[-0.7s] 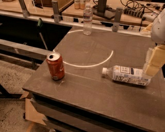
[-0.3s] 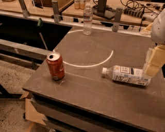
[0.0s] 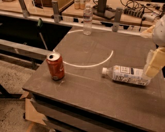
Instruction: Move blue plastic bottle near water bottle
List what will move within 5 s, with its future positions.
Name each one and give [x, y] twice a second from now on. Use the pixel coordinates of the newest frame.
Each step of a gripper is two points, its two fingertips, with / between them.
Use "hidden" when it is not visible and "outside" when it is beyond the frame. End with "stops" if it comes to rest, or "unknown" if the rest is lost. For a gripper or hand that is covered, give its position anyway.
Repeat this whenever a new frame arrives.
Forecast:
blue-labeled plastic bottle: [128, 76] [128, 76] [128, 76] [128, 76] [127, 68] [125, 56] [124, 44] [116, 38] [107, 36] [100, 35] [97, 37]
robot gripper: [145, 78]/[141, 35] [145, 82]/[140, 42] [142, 84]/[138, 50] [138, 85]/[136, 59] [135, 76]/[134, 56] [132, 63]/[133, 49] [129, 51]/[132, 41] [119, 44]/[123, 35] [109, 41]/[113, 33] [102, 40]/[106, 33] [98, 41]/[103, 33]

